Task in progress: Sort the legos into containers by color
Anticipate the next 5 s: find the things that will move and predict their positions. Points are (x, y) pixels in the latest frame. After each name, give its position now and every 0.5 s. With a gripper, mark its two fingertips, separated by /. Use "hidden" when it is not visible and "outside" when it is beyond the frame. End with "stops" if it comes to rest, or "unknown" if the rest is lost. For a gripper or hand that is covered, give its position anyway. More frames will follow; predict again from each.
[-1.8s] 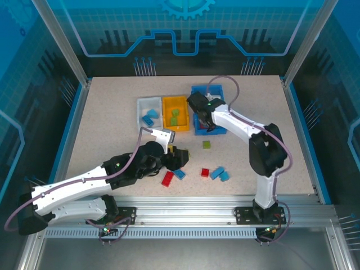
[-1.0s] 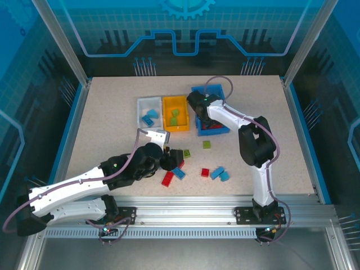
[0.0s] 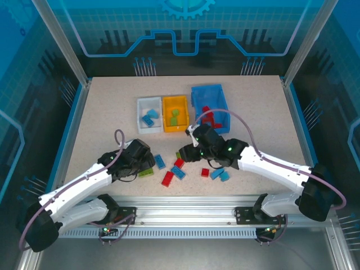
robot's left gripper: (136, 166)/(150, 160) (138, 166)/(147, 155) (141, 161)/(150, 151) (151, 168)/(162, 160) (155, 167)/(165, 160) (158, 164)/(169, 157) (161, 166)/(172, 159) (158, 168)/(170, 161) (158, 166)/(171, 160) (158, 154)/(171, 154) (161, 160)/(171, 164)
robot's right gripper: (182, 151)/(192, 147) (169, 162)/(178, 156) (167, 162)/(176, 156) (172, 157)/(183, 151) (175, 156)/(186, 150) (176, 156)/(187, 150) (179, 156)/(190, 150) (179, 156)/(190, 151) (178, 156)/(190, 151) (182, 160)/(193, 154) (189, 158)/(200, 153)

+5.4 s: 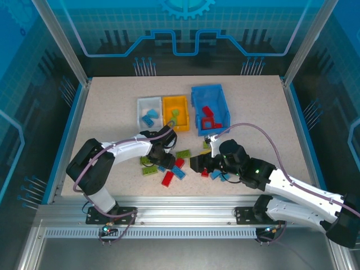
long blue brick: (164, 165) hidden hidden hidden (154, 111) stops
square red brick: (205, 173) (205, 173) (205, 173) (205, 173) (205, 173) hidden hidden (205, 173) hidden hidden (206, 109)
robot's left gripper: (161, 163)/(170, 166) (160, 149)/(166, 150) (148, 106)/(153, 105) (150, 109)/(158, 106) (143, 103)/(154, 97) (163, 144)/(175, 142) (155, 162)/(165, 160) (155, 162)/(165, 160) (158, 161)/(169, 158) (169, 145)/(180, 143) (175, 137)/(186, 135)
robot's right gripper: (190, 159)/(200, 154) (188, 157)/(198, 153) (163, 131)/(174, 127) (161, 131)/(172, 127) (173, 140)/(184, 136) (193, 160)/(207, 156) (200, 180)/(214, 169) (203, 174)/(212, 167) (207, 168)/(212, 164) (212, 114)/(218, 113) (205, 106)/(211, 105)

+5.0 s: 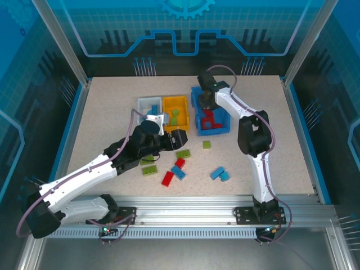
long green brick: (183, 154) (183, 154) (183, 154) (183, 154) (183, 153) (183, 153) hidden (176, 113) (177, 118) stops
robot's left gripper: (175, 136)/(187, 135) (175, 135)/(187, 134) (173, 137)/(188, 141) (181, 142)/(191, 152) (182, 150)/(189, 157) (181, 142)/(186, 145) (174, 100)/(180, 100) (174, 109)/(181, 107) (172, 106)/(180, 103) (157, 125)/(166, 123) (147, 154)/(155, 150)
robot's right gripper: (205, 106)/(211, 105) (202, 101)/(211, 101) (203, 112)/(216, 111) (208, 153)/(221, 151) (209, 154)/(221, 152) (208, 153)/(220, 152) (194, 136)/(207, 133) (193, 135)/(206, 132) (194, 137)/(207, 134) (184, 162)/(199, 155) (175, 166)/(190, 163)

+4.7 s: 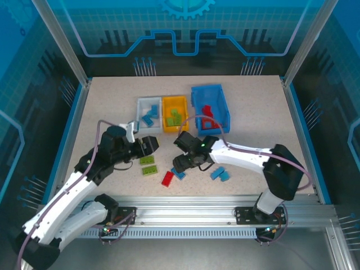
small red brick: hidden hidden (180, 164) (186, 153) (196, 134) (207, 115) (209, 109) (211, 106) hidden hidden hidden
robot's left gripper: (150, 145)/(159, 142) (148, 154)/(156, 151) (149, 154)/(159, 152) (150, 154)/(159, 152) (165, 150)/(174, 149) (175, 145)/(184, 144) (175, 144)/(184, 144) (174, 145)/(184, 145) (169, 147)/(180, 146) (177, 169)/(189, 165) (177, 176)/(188, 165)
robot's right gripper: (179, 166)/(194, 159) (174, 164)/(190, 164) (175, 158)/(187, 165) (180, 161)/(182, 163) (210, 124)/(215, 125) (211, 112)/(216, 111) (208, 105)/(212, 105) (210, 103)/(215, 103) (204, 99)/(214, 99) (202, 107)/(217, 103) (210, 149)/(223, 140)

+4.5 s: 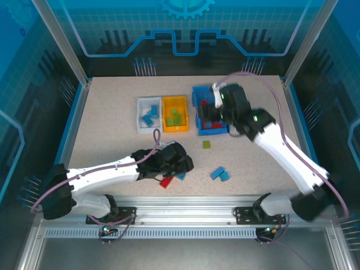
long blue brick: (178, 173) hidden hidden hidden hidden (143, 114) (143, 115) stops
robot's left gripper: (177, 169)/(189, 165) (177, 176)/(188, 165) (177, 179)/(185, 169) (180, 172)/(184, 168) (149, 123)/(154, 119) (143, 112)/(149, 110) (140, 109)/(151, 105) (107, 127)/(119, 117) (103, 139)/(114, 129) (124, 140)/(133, 132) (147, 145)/(156, 141)
robot's right gripper: (201, 109)/(217, 104) (210, 149)/(223, 140) (208, 153)/(220, 144) (207, 153)/(220, 145) (186, 153)/(199, 145) (172, 147)/(185, 139) (167, 152)/(181, 143) (139, 169)/(150, 155) (143, 164)/(152, 151) (152, 155)/(156, 150) (165, 114)/(171, 112)

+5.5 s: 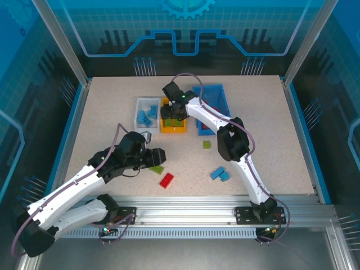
long blue brick: (217, 173) (217, 173) (217, 173) hidden hidden hidden hidden hidden hidden (151, 125) (151, 125)
robot's left gripper: (154, 158)/(164, 156) (170, 163)/(182, 166) (205, 170)/(216, 180) (211, 171)/(217, 177) (205, 166)/(209, 169) (160, 131)/(164, 132) (144, 122)/(148, 121) (142, 118)/(152, 115) (125, 137)/(136, 132) (118, 148)/(128, 142) (119, 148)/(129, 142)
robot's right gripper: (165, 116)/(175, 115) (176, 109)/(188, 108) (228, 146)/(242, 146) (236, 153)/(250, 154) (233, 152)/(247, 153) (208, 141)/(221, 140) (193, 146)/(206, 143) (182, 162)/(195, 154) (170, 181)/(181, 166) (166, 185)/(176, 168) (163, 188)/(175, 173)

